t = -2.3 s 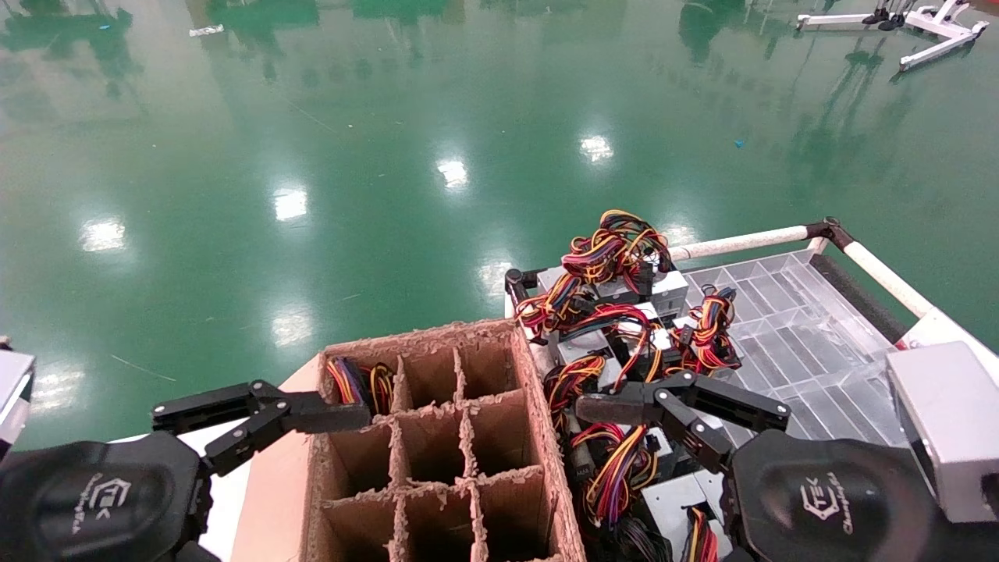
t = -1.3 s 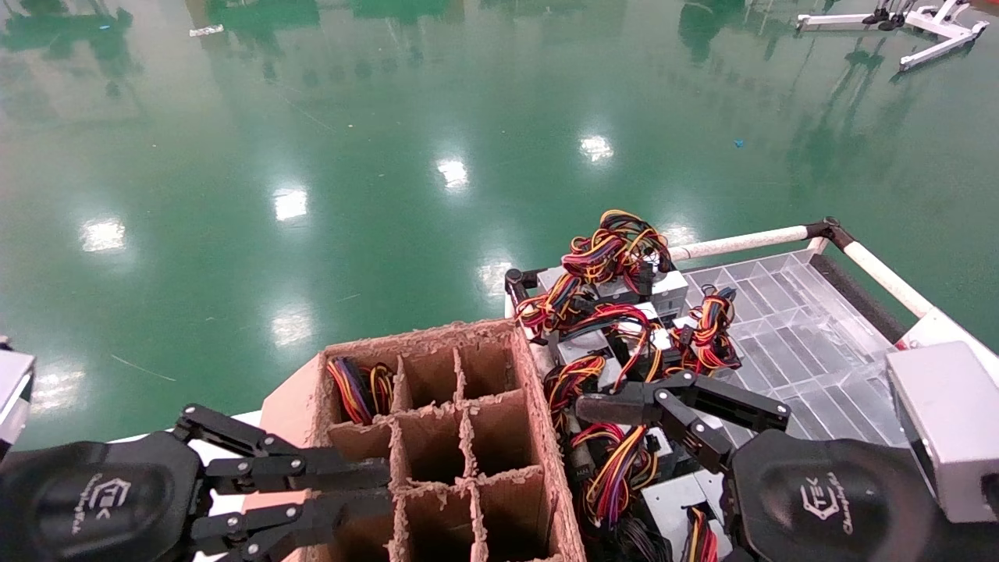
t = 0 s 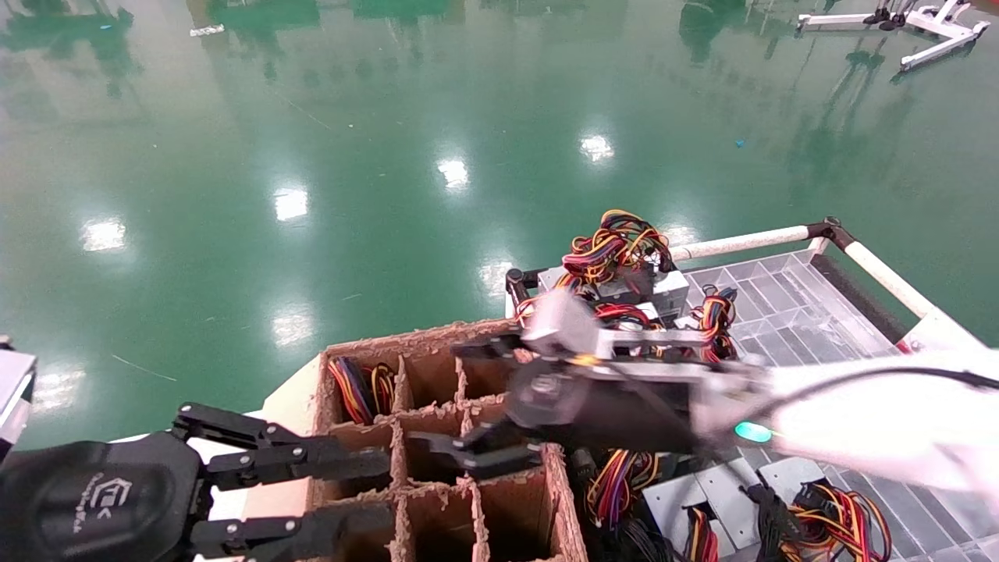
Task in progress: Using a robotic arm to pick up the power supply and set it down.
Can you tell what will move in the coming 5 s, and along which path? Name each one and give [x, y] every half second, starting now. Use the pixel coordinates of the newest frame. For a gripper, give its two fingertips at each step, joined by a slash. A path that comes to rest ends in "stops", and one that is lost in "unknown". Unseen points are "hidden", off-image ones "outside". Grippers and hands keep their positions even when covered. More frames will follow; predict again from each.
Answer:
grey power supply with coloured cables: [364, 397] [364, 397] [364, 397] [364, 397] [364, 397] [364, 397] [361, 397] [356, 382] [379, 317] [417, 244] [603, 193]
cardboard box with dividers: [432, 471] [432, 471] [432, 471] [432, 471] [432, 471] [432, 471] [432, 471] [429, 470] [403, 446] stops
robot's left gripper: [388, 496]/[388, 472] [382, 529]/[381, 445] outside/[367, 418] outside/[359, 409] stops
robot's right gripper: [438, 432]/[465, 363] [358, 419]/[392, 359] [331, 427]/[370, 369] [324, 430]/[364, 373] [327, 424]/[361, 378] [333, 424]/[351, 400] [331, 418]/[337, 411] [343, 363]/[345, 361] [366, 281]/[369, 280] [411, 178]/[413, 177] [594, 92]/[596, 91]

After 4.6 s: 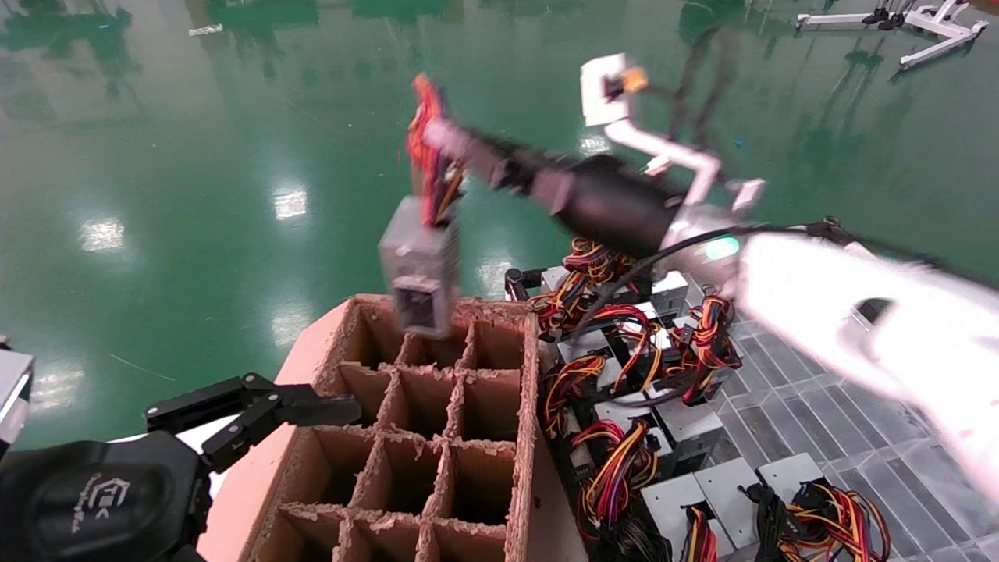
grey power supply with coloured cables: [425, 229] [648, 184] [857, 169] [846, 253] [825, 315] [787, 341] [749, 367] [752, 372] [750, 381] [755, 406] [765, 409]
robot's right gripper: [436, 154]/[438, 154] [644, 81]/[646, 81] [882, 67]/[884, 67] [926, 172]/[929, 171] [842, 255]/[844, 254] [777, 286]/[779, 284] [744, 310]/[746, 309] [743, 323]/[745, 321] [747, 333]/[749, 330] [773, 390]/[773, 387] [827, 420]/[827, 417]

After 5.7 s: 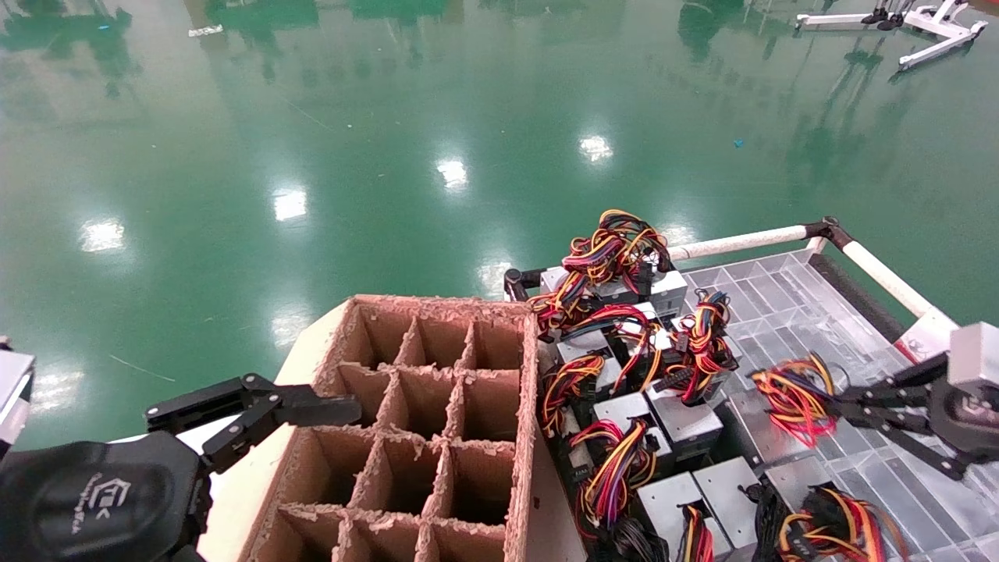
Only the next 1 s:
grey power supply with coloured cables: [780, 414] [768, 408] [760, 404]
robot's right gripper: [823, 423]/[823, 420] [821, 421]/[822, 411] [832, 416]/[836, 380]

